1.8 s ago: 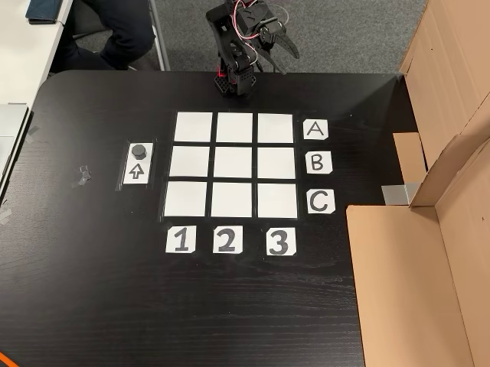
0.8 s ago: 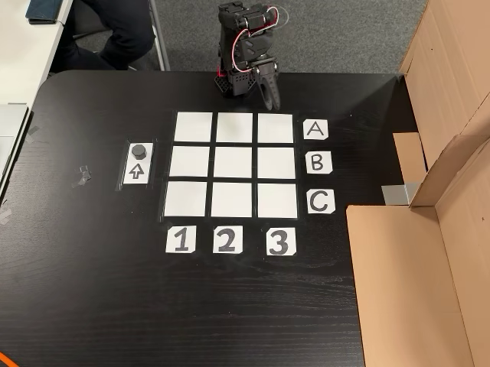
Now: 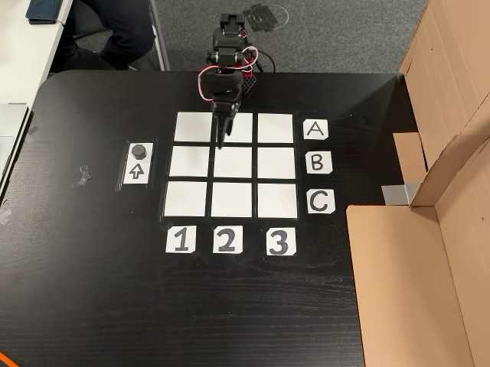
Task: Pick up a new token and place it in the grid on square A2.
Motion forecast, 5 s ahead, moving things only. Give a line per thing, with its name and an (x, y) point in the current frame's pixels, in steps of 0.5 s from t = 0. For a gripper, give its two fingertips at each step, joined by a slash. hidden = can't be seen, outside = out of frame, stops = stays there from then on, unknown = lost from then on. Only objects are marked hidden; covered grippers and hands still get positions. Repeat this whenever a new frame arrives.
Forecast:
gripper: (230, 138)/(225, 149) (201, 143)/(192, 155) (186, 143)/(174, 156) (177, 141)/(163, 154) (167, 143)/(152, 156) (159, 143)/(144, 156) (151, 143)/(135, 154) (147, 146)/(131, 156) (146, 149)/(132, 157) (146, 149)/(133, 157) (145, 149)/(135, 155)

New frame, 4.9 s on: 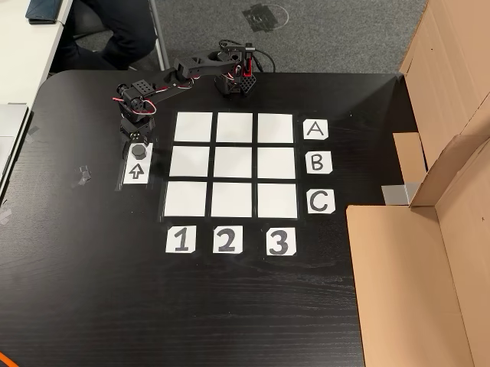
dark gray token: (139, 151) (139, 151) (139, 151) (139, 151) (140, 150) (141, 149) (144, 147) (165, 142) (193, 134) (215, 121) (228, 112)
gripper: (145, 149)/(134, 155) (145, 149)/(139, 152) (145, 149)/(140, 152) (145, 149)/(141, 152) (145, 150)/(143, 151) (145, 149)/(143, 150) (146, 147)/(145, 147) (161, 140)/(160, 141) (194, 132)/(193, 133) (216, 117)/(216, 118) (231, 105)/(231, 106)

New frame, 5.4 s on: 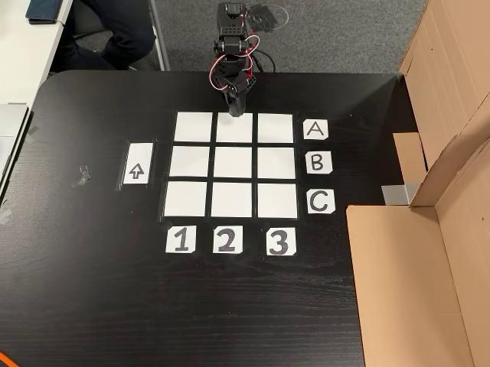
dark gray token: (235, 109) (236, 110) (235, 113) (234, 117) (233, 120) stops
gripper: (232, 107)/(233, 107) (231, 109)/(232, 109) (231, 111)/(232, 111) (229, 115)/(230, 115) (228, 118)/(229, 118) (228, 120)/(229, 120) (228, 121)/(228, 122) (228, 123)/(233, 126) stops

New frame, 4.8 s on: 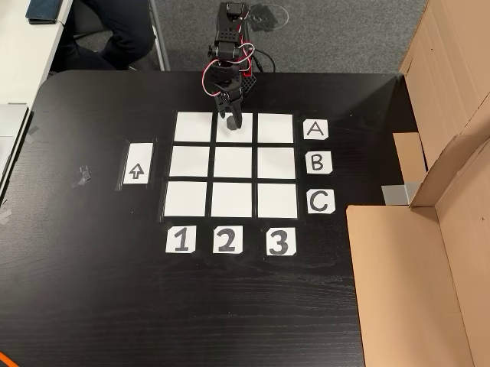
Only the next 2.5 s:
gripper: (224, 120)/(231, 126) (235, 121)/(241, 124) (261, 123)/(266, 124) (267, 124)/(269, 124) (264, 119)/(265, 118) (266, 113)/(267, 112)

